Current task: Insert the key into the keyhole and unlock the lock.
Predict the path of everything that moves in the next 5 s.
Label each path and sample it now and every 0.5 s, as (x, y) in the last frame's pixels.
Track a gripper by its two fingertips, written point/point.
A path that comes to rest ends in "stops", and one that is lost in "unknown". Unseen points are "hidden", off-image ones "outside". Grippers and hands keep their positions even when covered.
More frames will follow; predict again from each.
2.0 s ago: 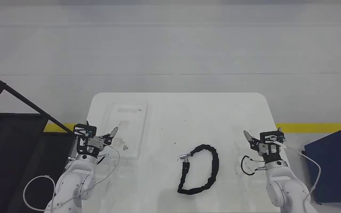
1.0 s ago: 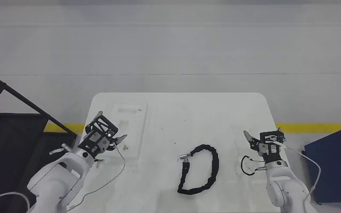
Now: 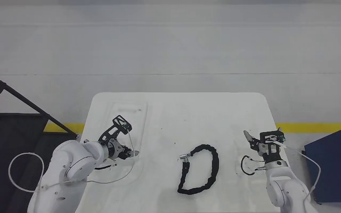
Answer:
small metal key: (125, 148) (125, 148) (125, 148) (125, 148) (125, 148) (126, 147) (124, 142) (119, 131) (131, 135) stops
robot's left gripper: (117, 133)/(139, 154) (121, 141)/(137, 155) (123, 144)/(132, 151) (123, 147)/(130, 152) (125, 147)/(128, 150) (127, 147)/(128, 148) (123, 141)/(123, 141) (119, 131)/(119, 131) (129, 134)/(129, 134) stops
robot's right gripper: (243, 131)/(277, 127) (243, 131)/(277, 127) (243, 131)/(277, 127) (243, 131)/(277, 127) (243, 131)/(277, 127) (243, 131)/(277, 127) (243, 131)/(277, 127) (243, 131)/(277, 127) (243, 131)/(277, 127) (243, 131)/(277, 127) (238, 130)/(272, 121)

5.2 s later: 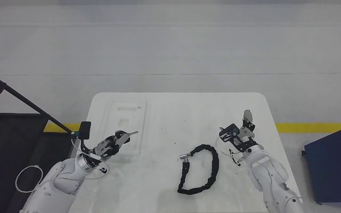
black chain lock with silver cylinder: (199, 169) (199, 169) (199, 169) (199, 169) (199, 169) (199, 170) (199, 170) (200, 173) (201, 177) stops
robot's right gripper: (220, 128)/(246, 110) (202, 131)/(222, 108) (207, 135)/(214, 103) (197, 148)/(190, 117) (205, 158)/(193, 129) (195, 150)/(191, 136) (195, 153)/(190, 139) (197, 159)/(190, 141) (201, 166)/(191, 142) (200, 164)/(194, 149) (198, 166)/(192, 154)

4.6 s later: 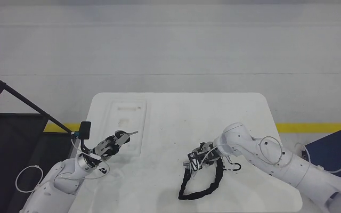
black chain lock with silver cylinder: (201, 177) (201, 177) (201, 177) (201, 174) (201, 171) (201, 171) (201, 171) (201, 171) (201, 171) (200, 165) (193, 168)
robot's right gripper: (200, 164)/(194, 150) (197, 167)/(192, 155) (194, 165)/(191, 158) (193, 154)/(192, 152) (197, 150)/(197, 150) (199, 158)/(194, 143) (198, 155)/(194, 142) (196, 153)/(193, 143) (195, 152)/(193, 146) (191, 140)/(190, 139) (182, 153)/(182, 152)

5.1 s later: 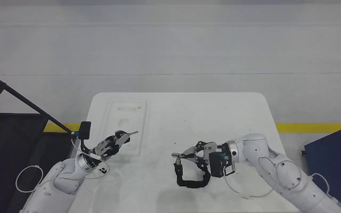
small metal key: (132, 134) (132, 134) (132, 134) (132, 134) (132, 134) (132, 134) (145, 137) (155, 137) (164, 141) (168, 143) (169, 142)
black chain lock with silver cylinder: (191, 169) (174, 156) (173, 156) (174, 157) (179, 162) (184, 160) stops
robot's left gripper: (129, 133)/(129, 134) (129, 133)/(129, 134) (129, 133)/(129, 134) (129, 133)/(129, 134) (129, 133)/(129, 134) (129, 133)/(129, 134) (144, 138)/(144, 138) (152, 136)/(151, 136) (164, 142)/(164, 142) stops
robot's right gripper: (182, 155)/(182, 154) (177, 138)/(177, 137) (174, 139)/(174, 138) (174, 139)/(174, 139) (182, 140)/(182, 139) (188, 140)/(188, 139) stops

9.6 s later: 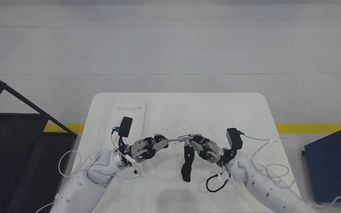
small metal key: (171, 140) (171, 140) (171, 140) (172, 140) (172, 139) (172, 140) (174, 140) (177, 140) (178, 142) (179, 146) (179, 147)
robot's left gripper: (169, 139)/(169, 140) (168, 140)/(168, 140) (169, 139)/(169, 140) (169, 139)/(169, 139) (169, 138)/(169, 138) (170, 140)/(170, 140) (172, 142)/(172, 142) (175, 140)/(175, 140) (177, 142)/(177, 142) (179, 146)/(179, 147) (181, 152)/(181, 152)

